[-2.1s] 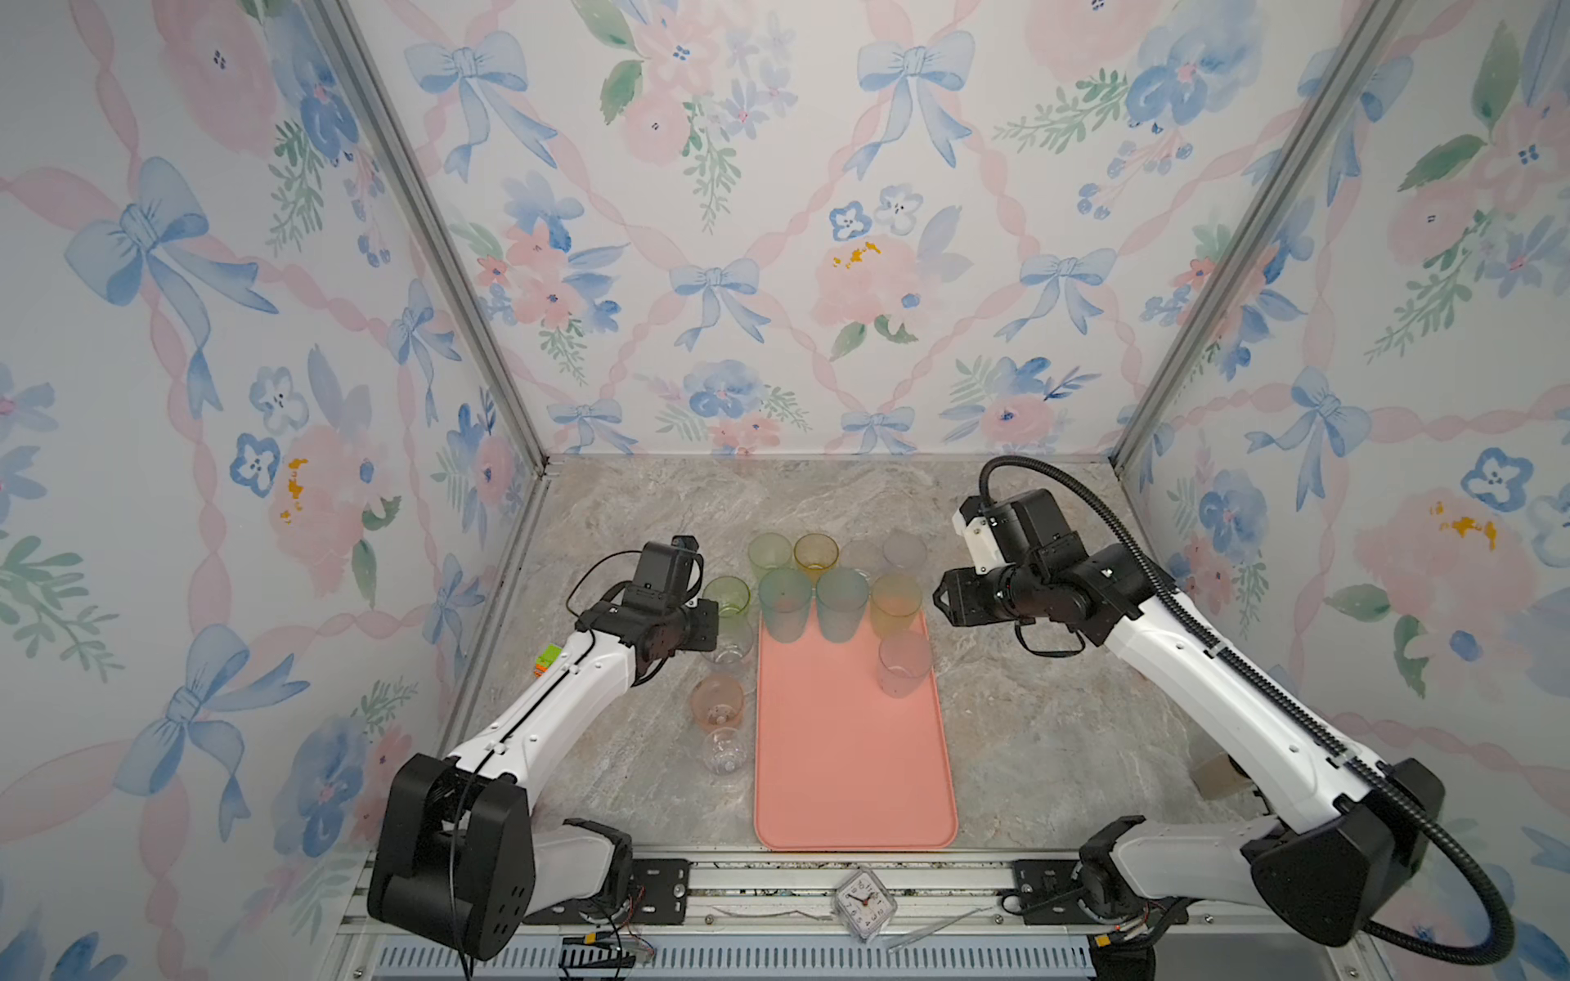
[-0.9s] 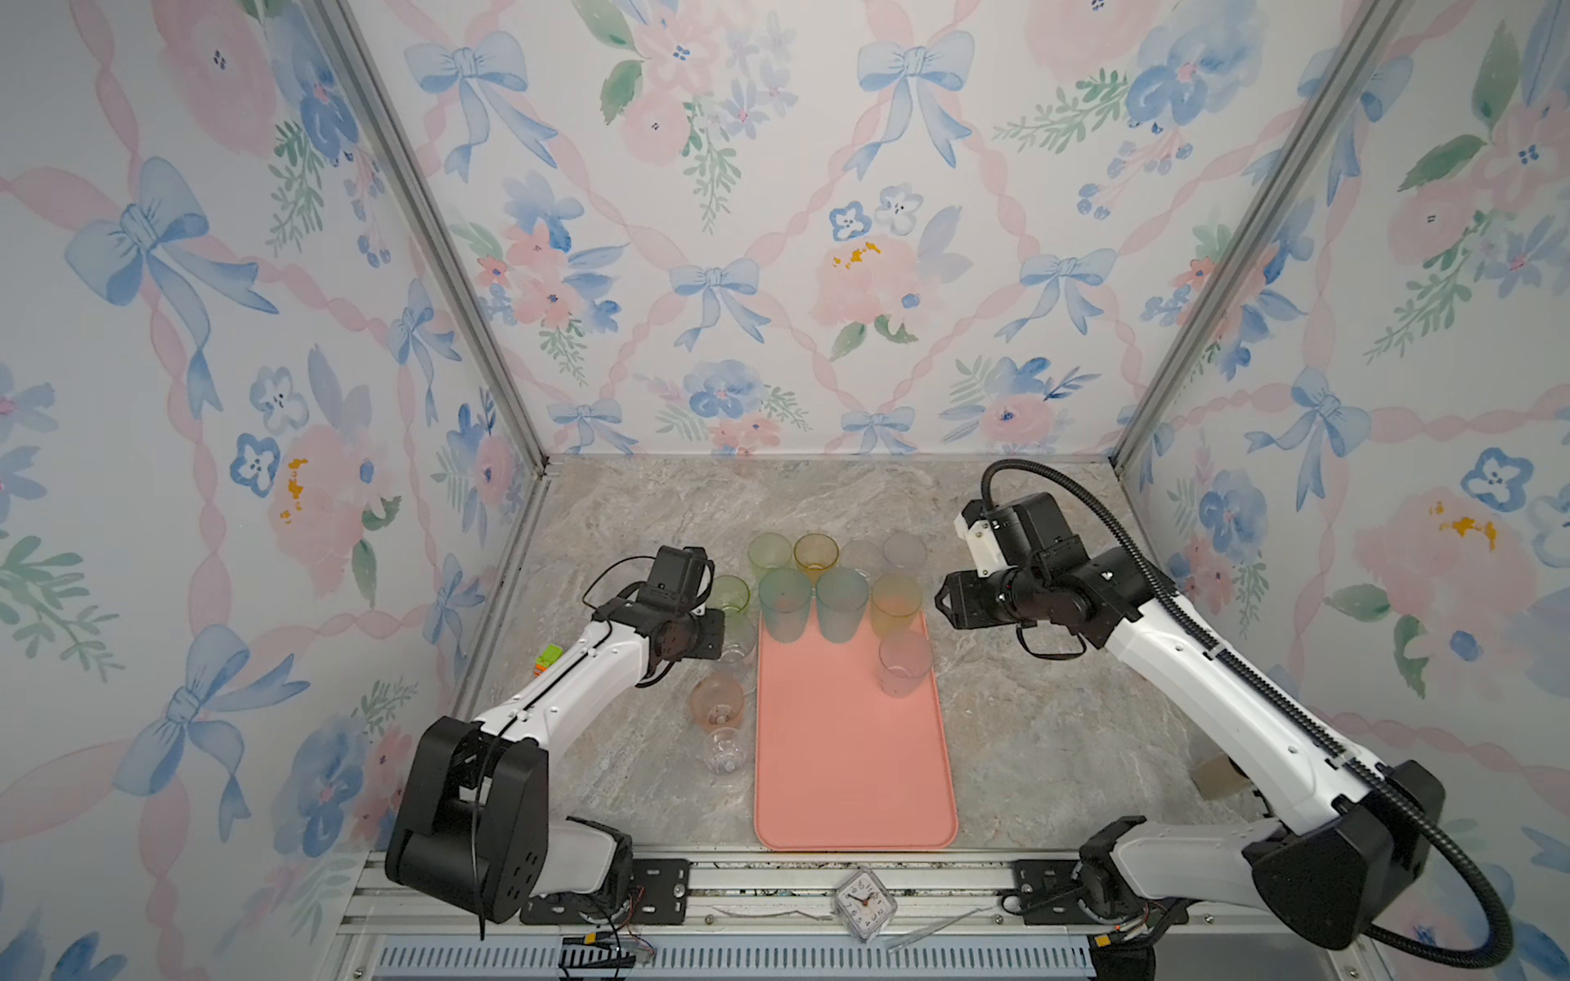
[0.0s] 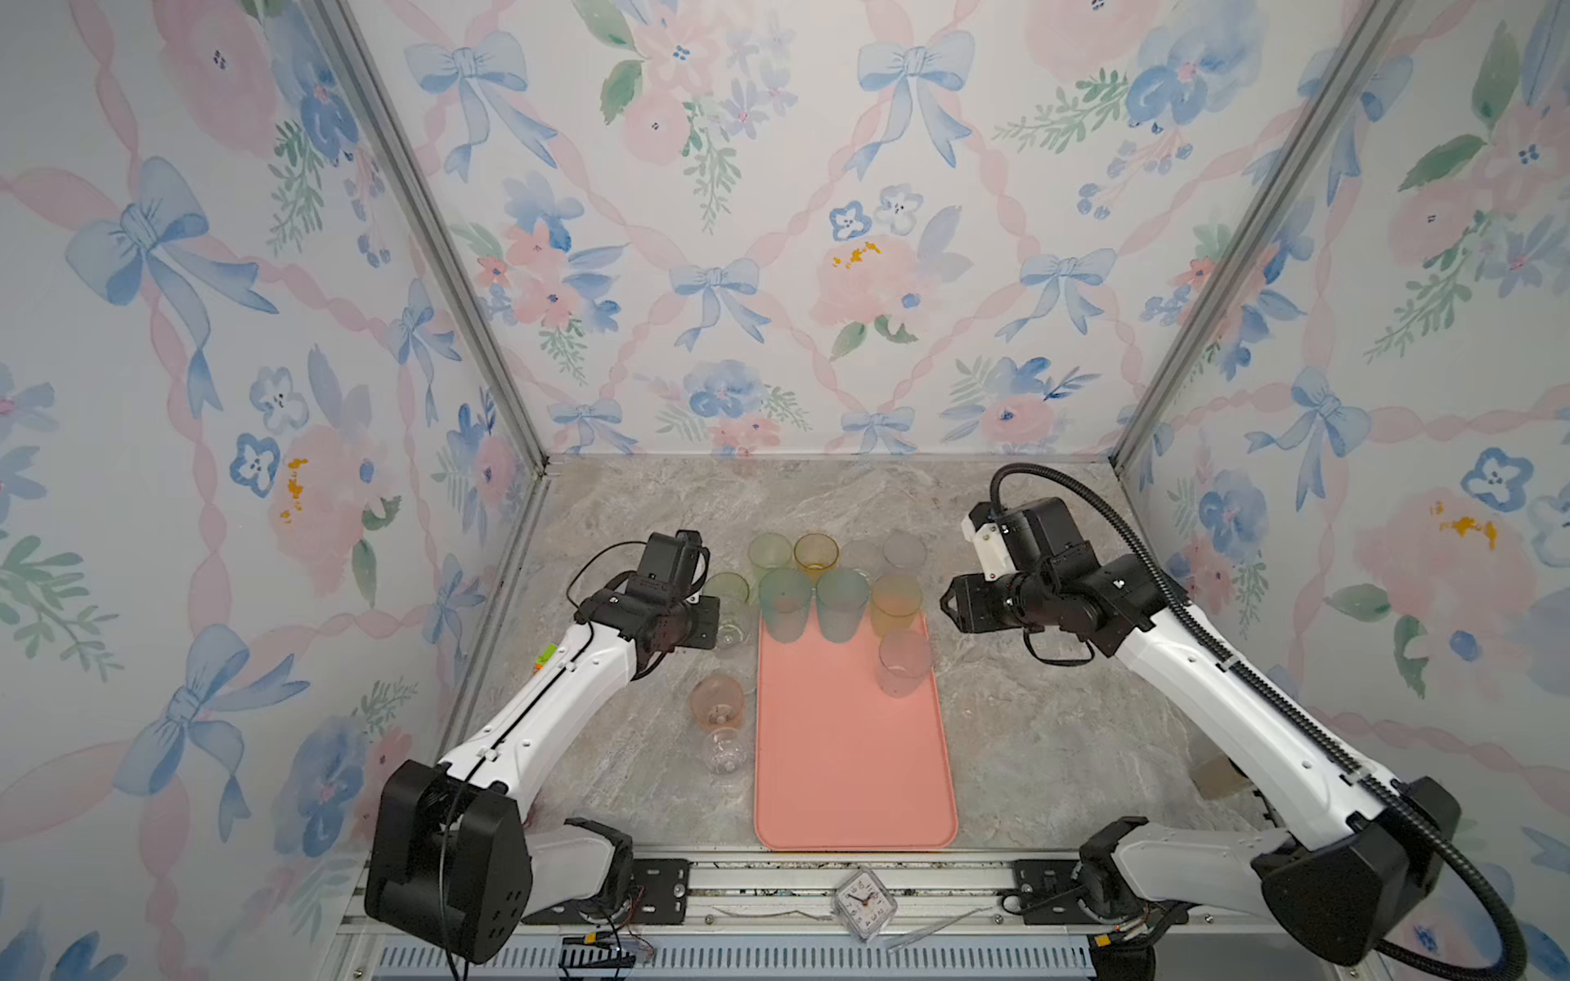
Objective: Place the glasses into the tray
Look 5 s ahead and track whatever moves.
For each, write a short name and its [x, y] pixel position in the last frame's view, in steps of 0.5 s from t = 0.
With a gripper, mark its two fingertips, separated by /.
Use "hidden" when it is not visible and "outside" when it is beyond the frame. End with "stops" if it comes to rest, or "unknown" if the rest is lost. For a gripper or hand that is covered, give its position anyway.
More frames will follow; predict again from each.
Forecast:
clear glass: [731, 640] [763, 634] [817, 660] [838, 668] stops
robot's left gripper: [698, 620]/[700, 620] [735, 610]/[736, 610] [787, 650]/[788, 650] [816, 652]/[817, 653] [822, 651]/[823, 652] [823, 645]/[824, 646] [818, 643]/[828, 648] [816, 634]/[827, 639] [780, 588]/[791, 592] [714, 590]/[723, 591] [700, 644]/[712, 644]

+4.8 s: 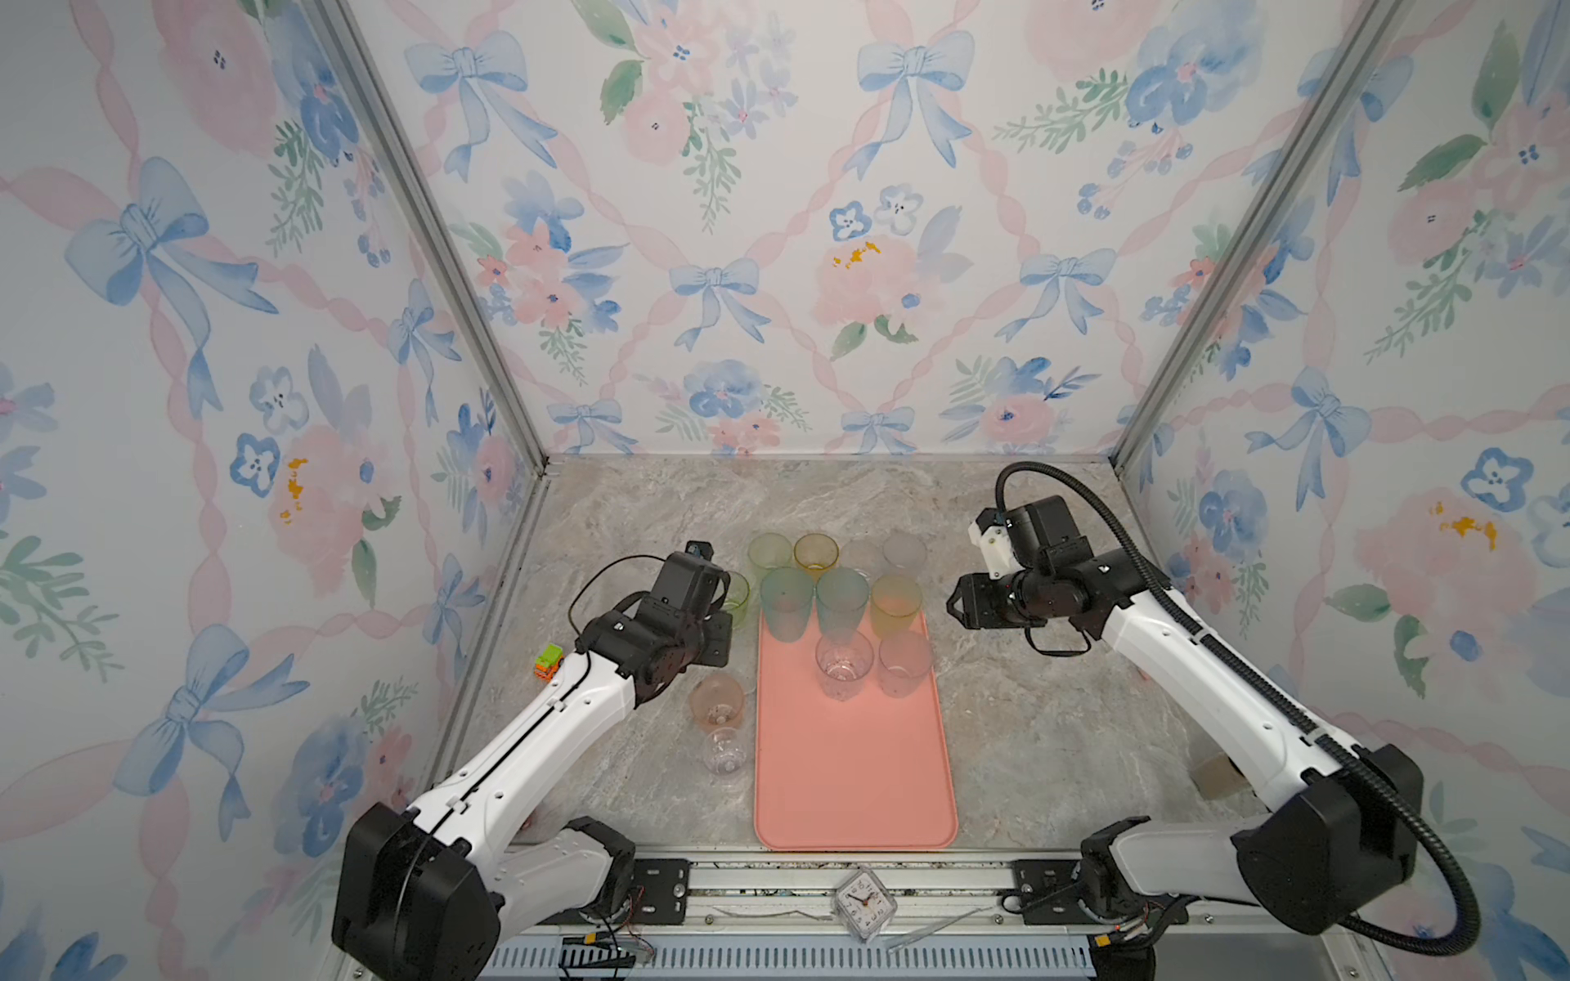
peach tinted glass: [716, 704] [716, 704] [716, 704] [716, 704] [716, 704] [716, 704] [716, 704] [721, 699] [730, 673] [758, 657] [778, 655]
robot's left gripper: [703, 629]/[714, 630] [704, 674]/[715, 674] [683, 698]/[703, 696] [677, 704]/[697, 700] [685, 701]/[697, 699] [684, 704]/[698, 702] [689, 703]/[699, 702] [696, 700]/[699, 700] [707, 667]/[710, 667] [735, 650]/[736, 650] [755, 648]/[756, 648]

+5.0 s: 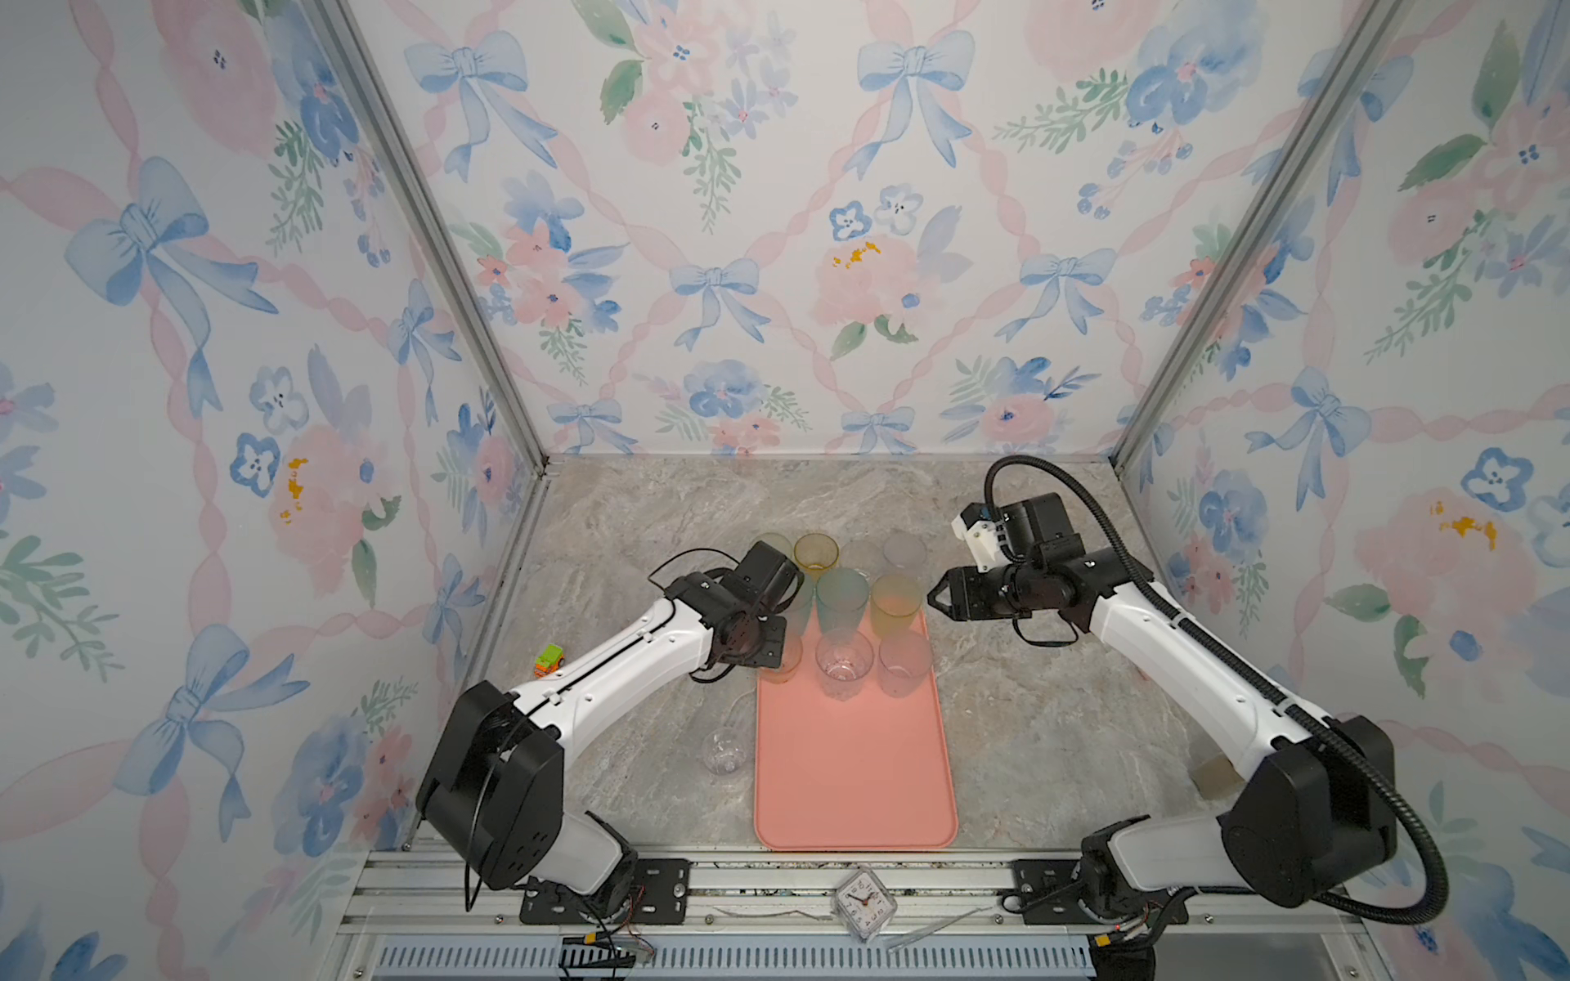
robot's left gripper: [755, 648]/[756, 648] [766, 649]/[767, 650] [766, 655]/[770, 655] [761, 653]/[775, 655] [756, 625]/[770, 627] [728, 592]/[744, 592] [669, 571]/[690, 567] [620, 574]/[642, 568] [613, 574]/[636, 568] [606, 575]/[631, 568] [597, 577]/[622, 571]
robot's right gripper: [930, 599]/[953, 599] [931, 600]/[955, 599] [931, 600]/[955, 600] [931, 601]/[954, 600] [933, 605]/[957, 604] [872, 656]/[894, 646] [799, 728]/[816, 713] [749, 739]/[764, 727] [744, 743]/[758, 731] [736, 746]/[748, 736] [738, 746]/[744, 741]

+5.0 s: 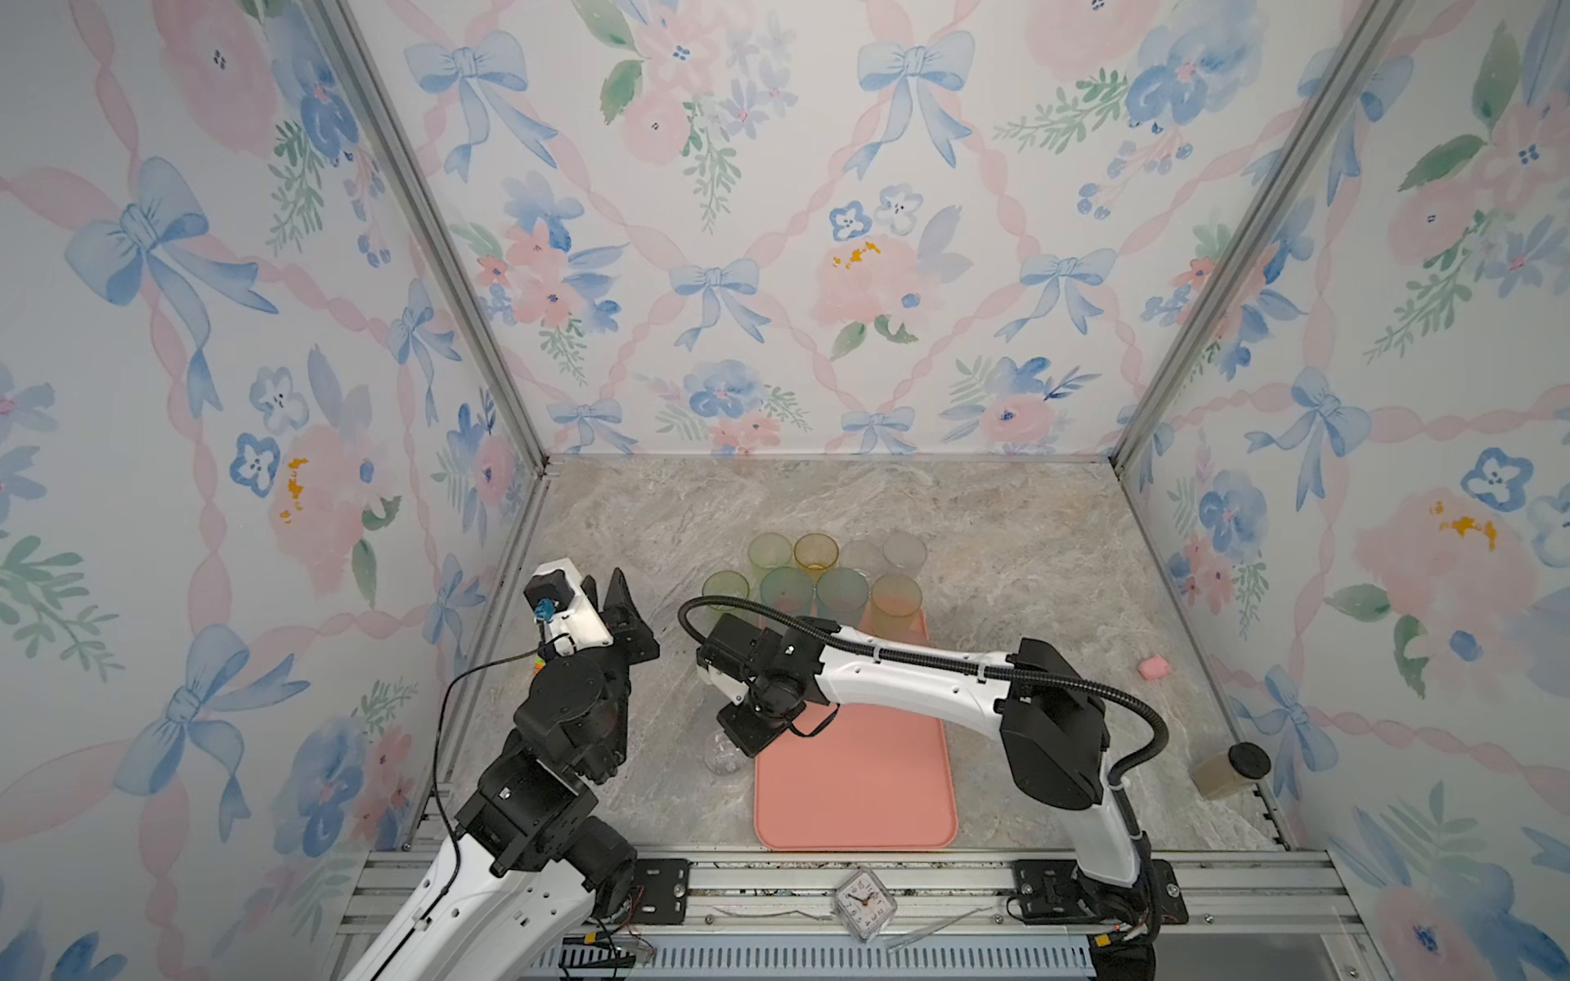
small clear faceted glass: [726, 750] [733, 750] [756, 744] [776, 739] [786, 730] stops
robot's left gripper: [597, 577]/[622, 571] [598, 577]/[623, 571] [607, 577]/[632, 571] [612, 574]/[638, 568] [618, 573]/[643, 568] [624, 572]/[650, 567] [628, 570]/[653, 566] [630, 570]/[655, 566] [641, 566]/[665, 563] [668, 559]/[690, 557] [683, 570]/[703, 568]
robot's right gripper: [738, 746]/[744, 741] [745, 744]/[747, 743] [765, 725]/[765, 724] [795, 725]/[796, 724] [805, 712]/[806, 712] [805, 710]/[806, 710] [803, 710]/[803, 709] [799, 712]/[806, 706] [800, 696]/[811, 687] [894, 596]/[912, 590] [939, 550]/[955, 549]

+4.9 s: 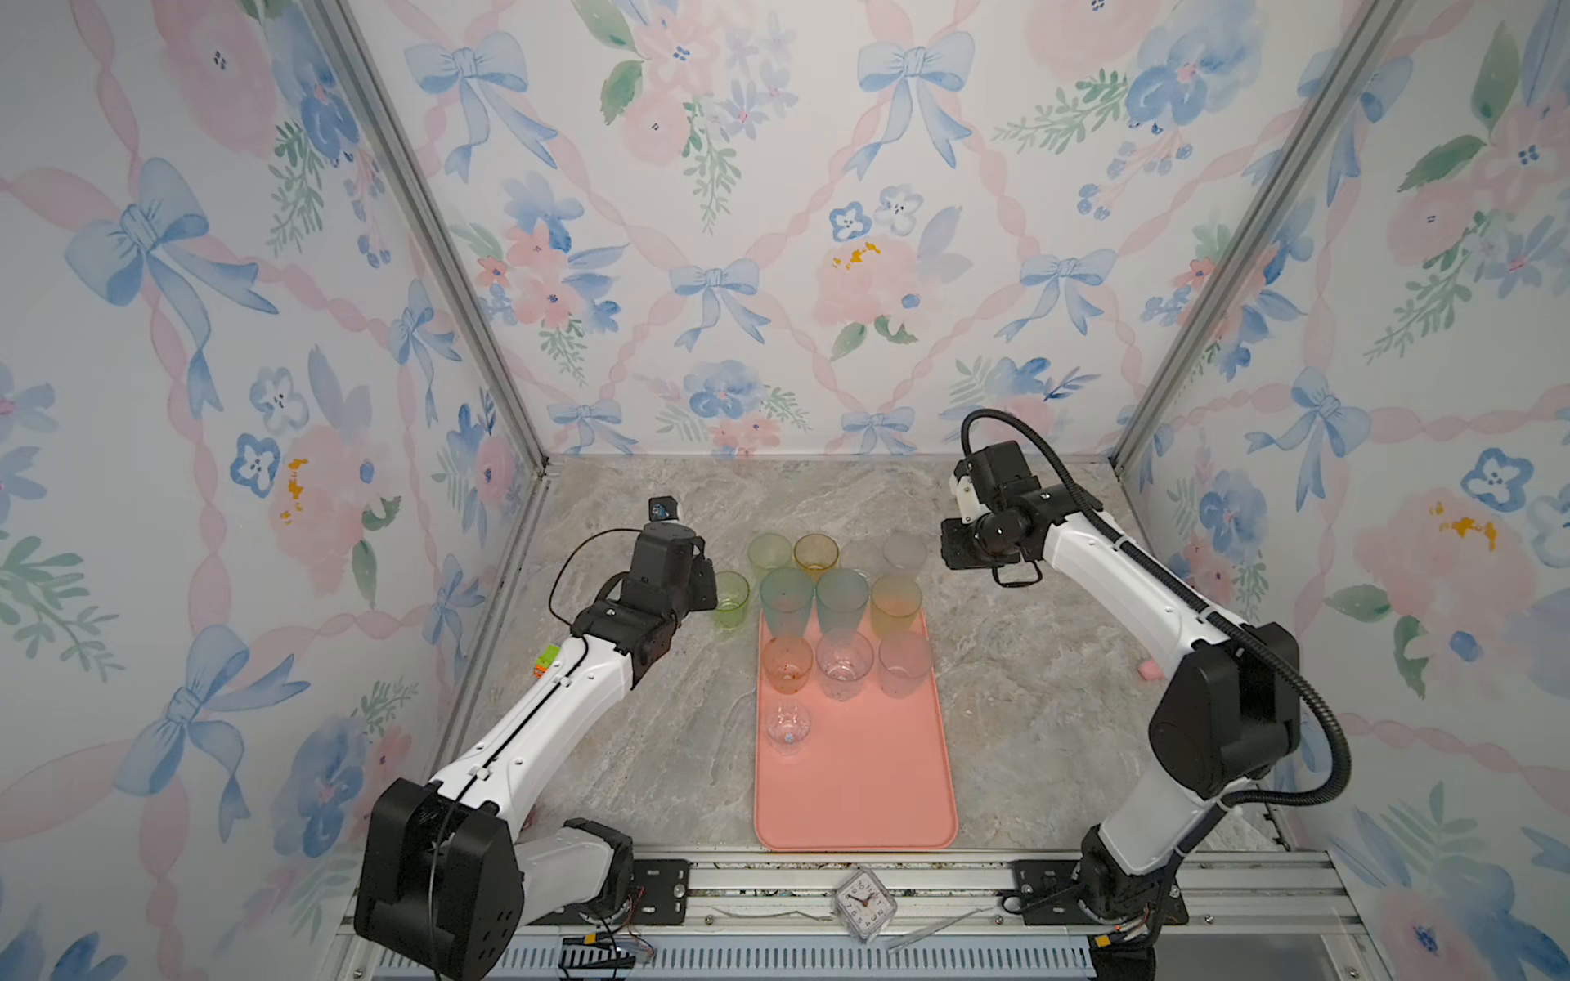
frosted clear glass: [903, 557] [903, 557] [903, 557] [903, 557] [908, 553] [918, 550] [949, 550] [979, 573] [961, 643] [920, 691] [878, 714]
robot's right gripper: [942, 553]/[959, 553] [924, 539]/[938, 538] [922, 543]/[933, 543] [922, 549]/[929, 548] [926, 550]/[927, 550] [937, 544]/[938, 543] [975, 555]/[976, 555] [1020, 557]/[1020, 557] [989, 633]/[990, 633] [926, 695]/[927, 695] [884, 708]/[885, 707]

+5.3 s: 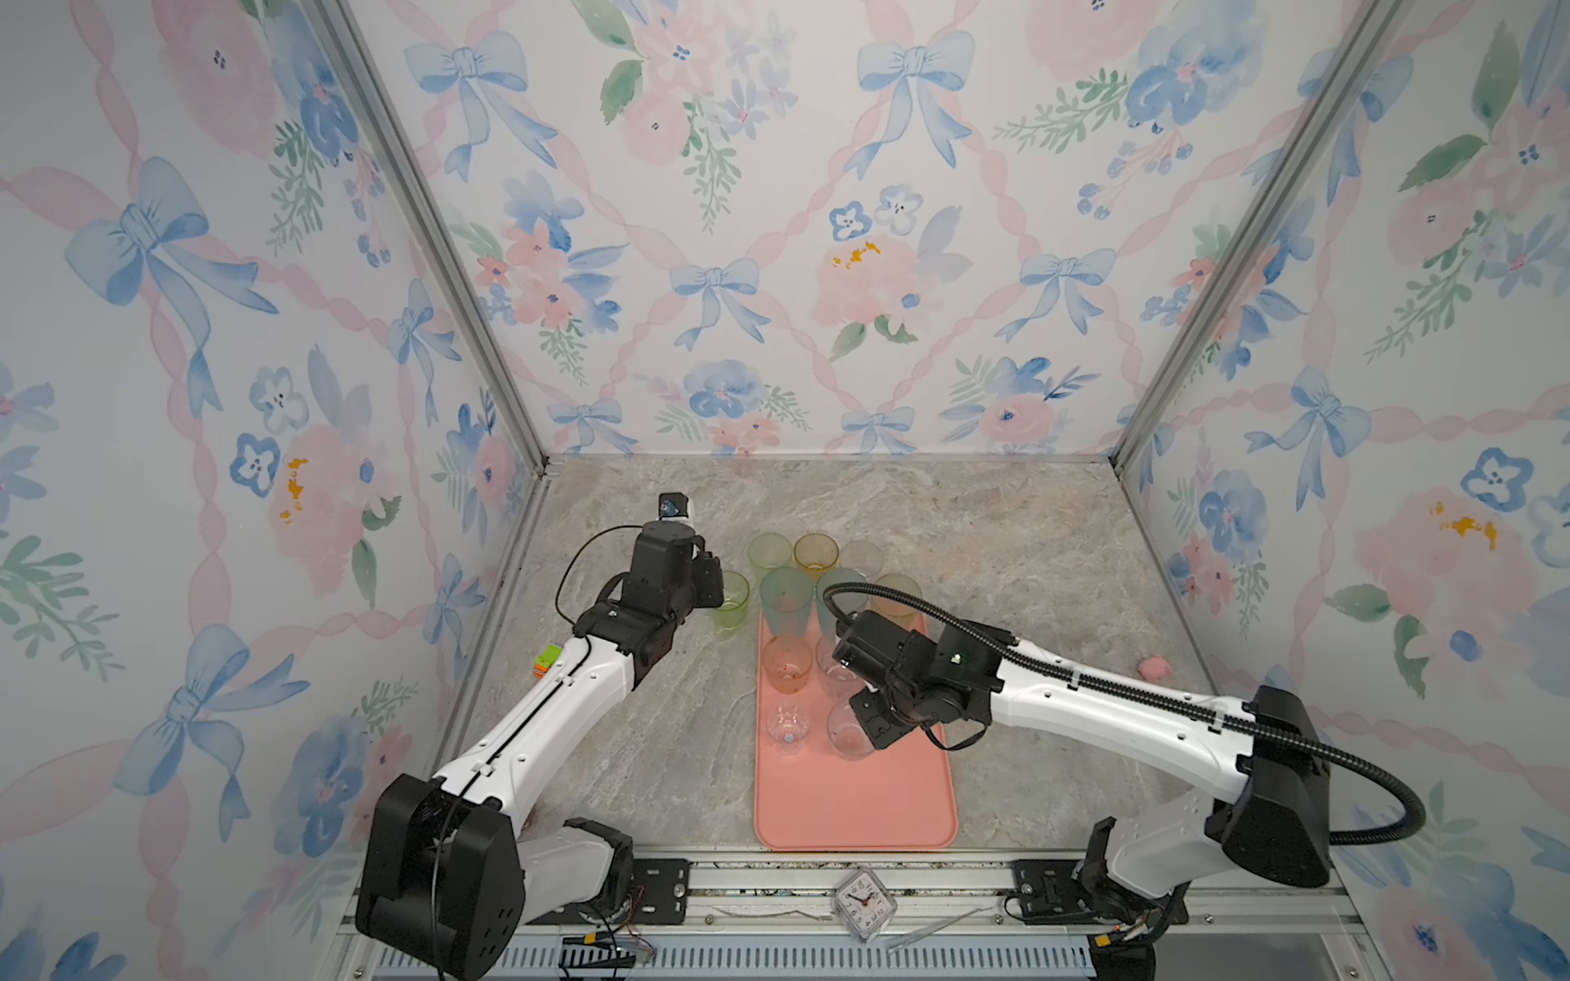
robot's right gripper: [874, 712]/[875, 712] [869, 710]/[870, 710] [866, 710]/[867, 709] [865, 711]/[865, 710] [861, 712]/[867, 708] [860, 708]/[874, 700] [940, 622]/[962, 617] stops

